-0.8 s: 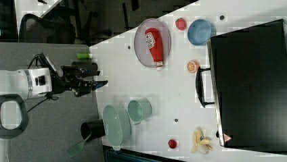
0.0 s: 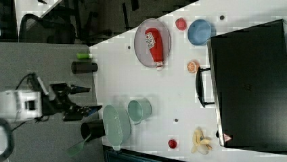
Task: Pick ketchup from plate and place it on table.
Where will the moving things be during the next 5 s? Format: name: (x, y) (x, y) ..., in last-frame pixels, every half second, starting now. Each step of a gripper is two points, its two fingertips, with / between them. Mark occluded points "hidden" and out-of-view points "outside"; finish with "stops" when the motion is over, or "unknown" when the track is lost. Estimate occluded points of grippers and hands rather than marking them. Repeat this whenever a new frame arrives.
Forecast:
red ketchup bottle: (155, 47) (155, 47) (155, 47) (155, 47) (155, 47) (155, 46) (153, 44) (149, 45) (136, 52) (134, 62) (135, 72)
black robot gripper: (90, 90)/(102, 107) (107, 79)/(119, 91) (125, 69)/(136, 76) (140, 60)/(152, 61) (145, 53)/(158, 52) (149, 48)/(163, 45) (149, 46)/(162, 44) (145, 46)/(158, 45) (134, 53)/(146, 52) (131, 63)/(144, 63) (131, 75)/(145, 74)

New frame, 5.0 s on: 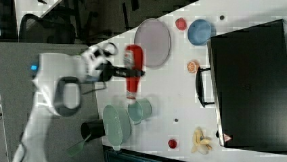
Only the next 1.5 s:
red ketchup bottle: (133, 72) (150, 83) (167, 94) (176, 100)
black robot gripper: (130, 74)/(144, 73) (145, 83)/(157, 83) (159, 92)/(169, 93) (168, 98)/(176, 99)

